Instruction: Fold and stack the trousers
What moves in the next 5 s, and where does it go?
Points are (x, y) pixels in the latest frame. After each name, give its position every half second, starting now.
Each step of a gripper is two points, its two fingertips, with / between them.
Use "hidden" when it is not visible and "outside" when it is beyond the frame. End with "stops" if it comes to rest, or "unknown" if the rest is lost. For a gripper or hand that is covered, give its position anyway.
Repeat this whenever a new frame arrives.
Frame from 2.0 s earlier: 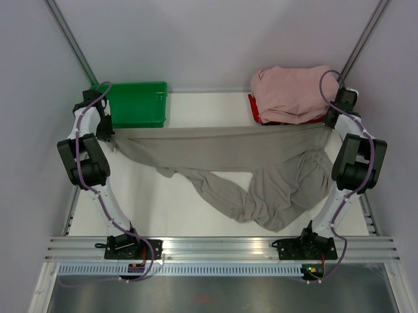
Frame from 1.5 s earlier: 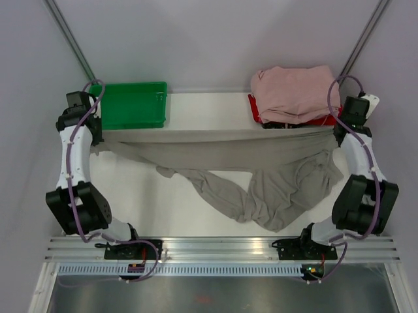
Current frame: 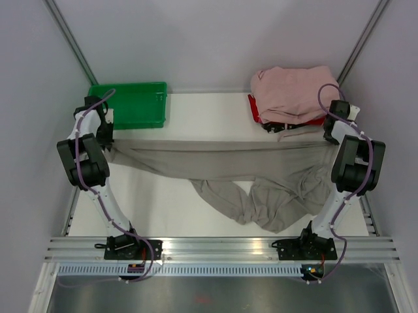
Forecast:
grey trousers: (251, 174) (250, 174) (250, 173) (250, 173) (249, 174) (246, 175) (244, 176) (243, 176) (242, 176) stops
robot's left gripper: (107, 150)/(110, 150) (91, 134)/(114, 132) (163, 157)/(182, 155) (197, 178)/(212, 176) (197, 183)/(199, 182) (165, 202)/(165, 202) (151, 201)/(169, 187) (151, 182)/(168, 177) (161, 182)/(162, 182) (131, 203)/(136, 197) (110, 206)/(120, 186)
robot's right gripper: (337, 142)/(337, 142) (317, 112)/(338, 117) (317, 121)/(340, 130) (316, 127)/(337, 139) (318, 120)/(339, 132) (318, 122)/(339, 135) (318, 126)/(339, 139) (316, 127)/(337, 140) (316, 129)/(336, 142) (315, 131)/(335, 144) (313, 133)/(333, 146)

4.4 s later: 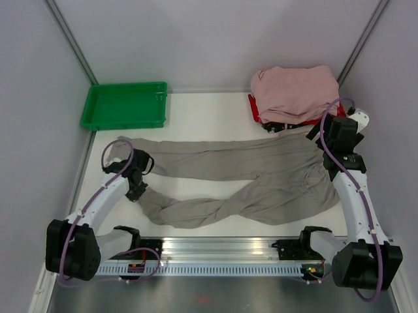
grey trousers: (242, 176) (240, 176) (240, 176) (238, 174) (233, 174) (233, 174) (233, 174) (233, 174) (237, 176) (240, 178) (240, 179)
robot's left gripper: (136, 197)/(137, 197) (112, 204)/(124, 185) (123, 211)/(128, 197) (97, 192)/(97, 192) (69, 201)/(81, 186) (75, 192)/(92, 176) (83, 185)/(100, 171) (80, 182)/(97, 169) (76, 181)/(94, 168) (80, 186)/(95, 170) (98, 210)/(104, 190)
robot's right gripper: (315, 131)/(335, 144) (313, 133)/(333, 146) (312, 135)/(332, 148) (313, 135)/(333, 148) (315, 133)/(334, 146) (337, 163)/(353, 184) (323, 185)/(333, 204) (326, 199)/(329, 204) (346, 210)/(346, 210) (345, 197)/(352, 211) (311, 151)/(328, 165)

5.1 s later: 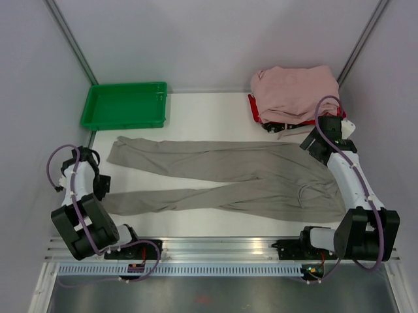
grey trousers: (240, 179) (240, 179) (240, 179) (236, 180) (233, 181) (232, 181) (232, 181) (232, 181) (232, 181) (232, 181) (226, 183)
robot's left gripper: (101, 213)/(107, 193) (120, 222)/(121, 204) (118, 203)/(118, 201) (92, 200)/(92, 200) (84, 208)/(95, 192) (89, 212)/(95, 199) (96, 216)/(99, 204) (88, 212)/(89, 203) (94, 217)/(94, 209) (90, 214)/(90, 214) (66, 201)/(66, 201)
robot's right gripper: (307, 148)/(324, 160) (270, 140)/(291, 143) (273, 132)/(295, 135) (275, 131)/(297, 133) (276, 138)/(298, 141) (278, 142)/(300, 146) (278, 142)/(299, 146) (277, 142)/(299, 146) (277, 141)/(299, 144) stops

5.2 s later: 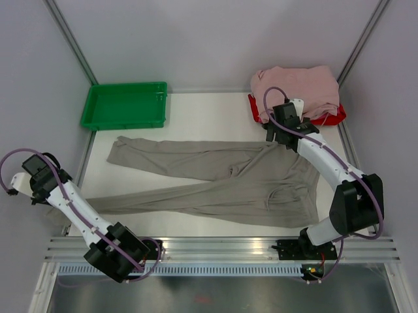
robot's left gripper: (63, 203)/(63, 203) (68, 172)/(68, 172) (79, 182)/(95, 169) (79, 185)/(94, 166) (107, 203)/(116, 183) (111, 204)/(120, 184) (111, 203)/(120, 183) (110, 195)/(120, 176) (106, 194)/(117, 175) (101, 193)/(113, 175) (103, 205)/(110, 186)
robot's right gripper: (275, 137)/(296, 140) (286, 139)/(307, 146) (293, 154)/(313, 166) (288, 158)/(307, 170) (289, 164)/(308, 177) (292, 181)/(310, 195) (291, 189)/(308, 203) (290, 191)/(307, 205) (309, 196)/(311, 198) (330, 194)/(335, 200) (327, 165)/(341, 181)

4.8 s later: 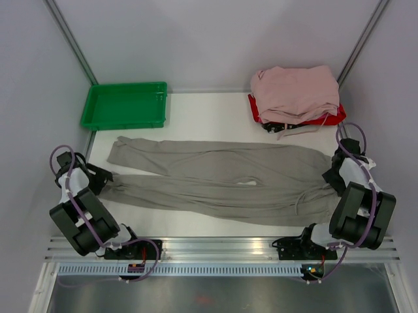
robot's left gripper: (101, 201)/(111, 182) (99, 197)/(105, 180) (98, 191)/(101, 177) (100, 194)/(102, 184) (99, 193)/(100, 187) (99, 193)/(100, 184) (96, 188)/(97, 181) (99, 191)/(100, 185) (96, 184)/(96, 184) (86, 176)/(86, 176) (89, 186)/(92, 175)
robot's right gripper: (329, 184)/(339, 195) (327, 159)/(341, 175) (325, 160)/(338, 176) (324, 161)/(337, 177) (324, 159)/(338, 175) (323, 159)/(336, 174) (323, 159)/(336, 174) (322, 157)/(335, 173) stops

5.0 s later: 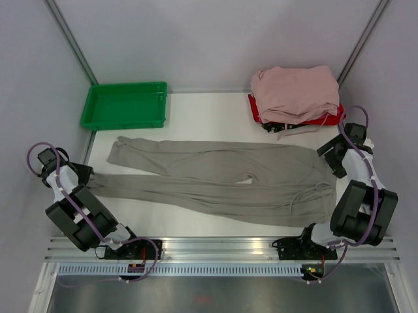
robot's left gripper: (89, 186)/(92, 175) (92, 191)/(94, 185) (90, 189)/(92, 184) (90, 188)/(91, 185) (90, 186)/(90, 186) (88, 184)/(88, 184) (85, 192)/(90, 176) (86, 185)/(89, 177) (85, 188)/(89, 177) (87, 186)/(89, 180) (88, 184)/(88, 184)

